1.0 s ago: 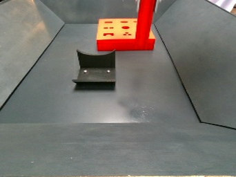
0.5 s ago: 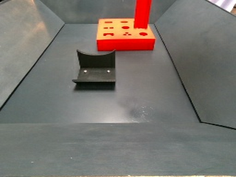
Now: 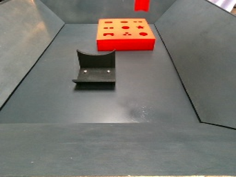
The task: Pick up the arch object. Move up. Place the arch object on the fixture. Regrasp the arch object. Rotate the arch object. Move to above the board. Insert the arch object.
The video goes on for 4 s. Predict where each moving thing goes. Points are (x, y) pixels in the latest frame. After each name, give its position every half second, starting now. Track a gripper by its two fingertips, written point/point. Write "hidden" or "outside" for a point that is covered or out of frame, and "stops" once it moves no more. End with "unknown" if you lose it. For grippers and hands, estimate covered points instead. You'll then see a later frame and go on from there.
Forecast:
red arch peg: (142, 3) hidden hidden (117, 5) (111, 7) (106, 11) (107, 15) (108, 18) (108, 20)
gripper: outside outside outside outside outside outside/(109, 0) (101, 4)/(111, 4) (103, 7)/(113, 7) (103, 17)/(112, 16)

